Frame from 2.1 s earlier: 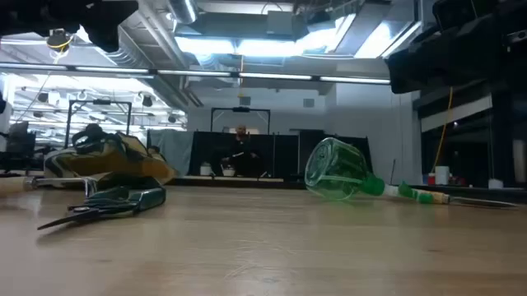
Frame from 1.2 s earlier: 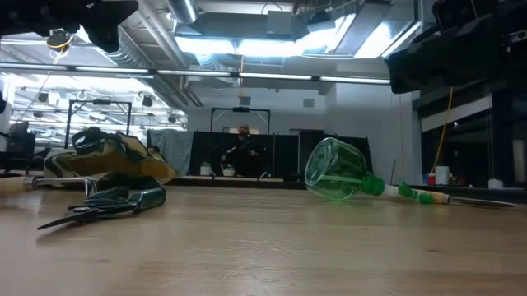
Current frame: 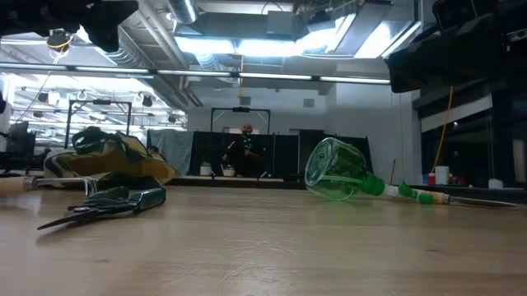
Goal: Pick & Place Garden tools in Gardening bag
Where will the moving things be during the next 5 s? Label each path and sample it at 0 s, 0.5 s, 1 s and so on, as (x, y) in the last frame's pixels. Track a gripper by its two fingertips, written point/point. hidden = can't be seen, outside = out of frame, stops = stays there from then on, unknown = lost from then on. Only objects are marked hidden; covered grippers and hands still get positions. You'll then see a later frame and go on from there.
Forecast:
robot's left gripper: (135, 4)/outside (135, 4)/outside (135, 4)/outside (135, 4)/outside outside (147, 30)/(143, 19) (149, 77)/(152, 76) (129, 131)/(125, 138) (130, 141)/(124, 152) (134, 142)/(126, 155) (128, 144)/(128, 144)
robot's right gripper: (418, 52)/(390, 62) outside/(385, 1) outside/(346, 12) outside/(308, 4) (293, 32)/(293, 41) (291, 57)/(295, 63) (289, 81)/(294, 85) (287, 93)/(292, 95) (289, 97)/(293, 99) (290, 99)/(294, 101) (291, 102)/(295, 104)

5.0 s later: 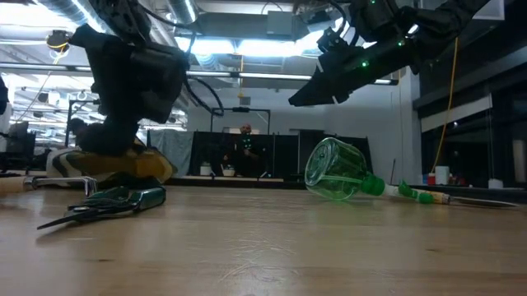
beige and green gardening bag: (111, 163) (143, 146) (209, 129) (234, 131) (237, 131) (245, 137) (253, 144) stops
robot's left gripper: (128, 144)/(128, 144) (156, 105)/(156, 105) (206, 80)/(206, 80) (227, 81)/(228, 81) (229, 76)/(230, 76) (212, 82)/(216, 81) (180, 51)/(183, 47) (172, 54)/(175, 51) (161, 67)/(162, 59) (99, 133)/(96, 124) (48, 137)/(37, 126)
robot's right gripper: (291, 102)/(295, 104) (287, 93)/(289, 95) (280, 61)/(276, 66) (277, 91)/(270, 89) (273, 129)/(269, 122) (280, 119)/(280, 119) (280, 119)/(279, 118) (285, 117)/(279, 116) (306, 89)/(300, 92) (312, 90)/(307, 94) (343, 89)/(335, 98)

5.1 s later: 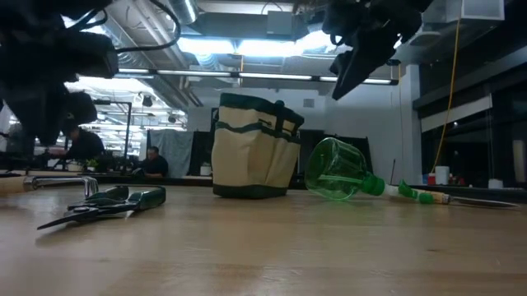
wooden-handled hand rake: (35, 184) (35, 184) (35, 184) (46, 177) (97, 143) (175, 73) (243, 23) (262, 53) (262, 72) hidden hidden
robot's left gripper: (46, 144)/(34, 135) (35, 182)/(21, 180) (31, 193)/(16, 191) (34, 194)/(26, 193) (100, 154)/(94, 153) (206, 68)/(203, 67) outside (270, 56)/(273, 54) (263, 84)/(267, 82) (262, 94)/(266, 91) (264, 79)/(270, 73)
robot's right gripper: (346, 88)/(337, 97) (379, 64)/(365, 76) (379, 66)/(365, 78) (373, 69)/(360, 81) (367, 56)/(355, 72) (363, 49)/(354, 69) (350, 6)/(340, 27) (350, 5)/(340, 26) (338, 4)/(333, 22) (337, 5)/(333, 20) (338, 12)/(334, 28)

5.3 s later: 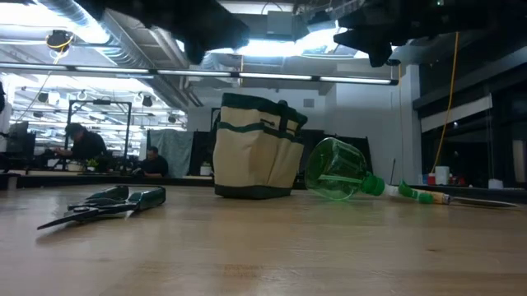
green-handled pruning shears: (109, 205) (109, 205) (109, 205) (113, 204) (124, 203) (127, 195) (137, 154) (177, 70) (208, 12) (225, 7) (235, 14)
robot's left gripper: (247, 42)/(247, 32) (183, 72)/(165, 65) (139, 138)/(112, 137) (121, 193)/(91, 198) (110, 208)/(90, 211) (101, 209)/(97, 209) (117, 161)/(114, 160) (178, 68)/(177, 67) outside outside (262, 3)/(263, 1)
robot's right gripper: (340, 23)/(335, 38) (345, 24)/(338, 39) (345, 25)/(337, 38) (347, 34)/(339, 45) (347, 35)/(339, 47) (347, 35)/(339, 47) (347, 35)/(339, 47) (353, 37)/(346, 46) (367, 27)/(355, 37) (376, 45)/(363, 54) (367, 36)/(357, 42)

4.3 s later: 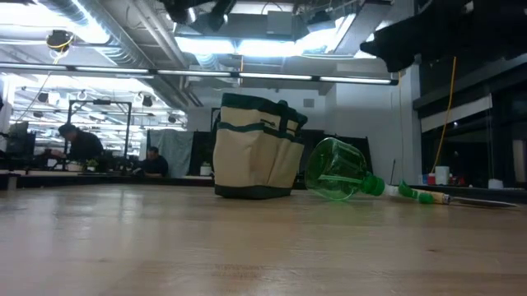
green-handled pruning shears: (221, 5) (231, 11) (241, 17) (251, 29) (258, 57) (261, 60) (265, 73) (270, 89) (270, 92) hidden hidden
robot's left gripper: outside (263, 6)/(264, 5) (262, 3)/(263, 1) (257, 21)/(258, 19) (265, 57)/(266, 56) (268, 56)/(269, 55) (271, 70)/(272, 69) (271, 93)/(272, 92) (268, 96)/(272, 93) (272, 76)/(277, 69) (236, 45)/(238, 39)
robot's right gripper: (375, 36)/(362, 47) (366, 50)/(357, 56) (369, 37)/(358, 41) (370, 43)/(358, 46) (370, 42)/(358, 45) (370, 43)/(358, 45) (366, 25)/(357, 23) (366, 22)/(357, 19) (365, 14)/(357, 12) stops

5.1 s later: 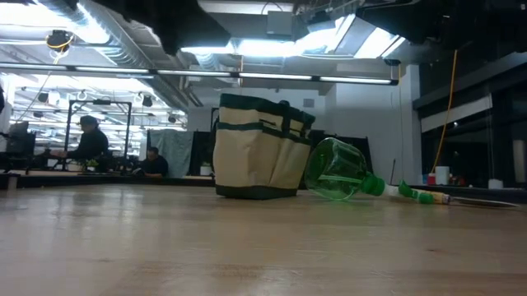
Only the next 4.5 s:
wooden-handled trowel: (451, 199) (451, 199) (451, 199) (451, 199) (451, 199) (451, 199) (450, 199) (448, 198) (446, 197) (388, 159)
robot's left gripper: (227, 44)/(229, 38) (219, 40)/(221, 36) (207, 57)/(208, 52) (206, 51)/(206, 45) (206, 52)/(206, 45) (205, 61)/(204, 54) stops
robot's right gripper: (365, 15)/(357, 13) (368, 36)/(358, 32) (374, 59)/(361, 57) (372, 99)/(369, 100) (384, 125)/(388, 129) (394, 165)/(400, 167) (404, 192)/(410, 191) (405, 202)/(410, 200) (400, 199)/(402, 198) (352, 153)/(354, 152)

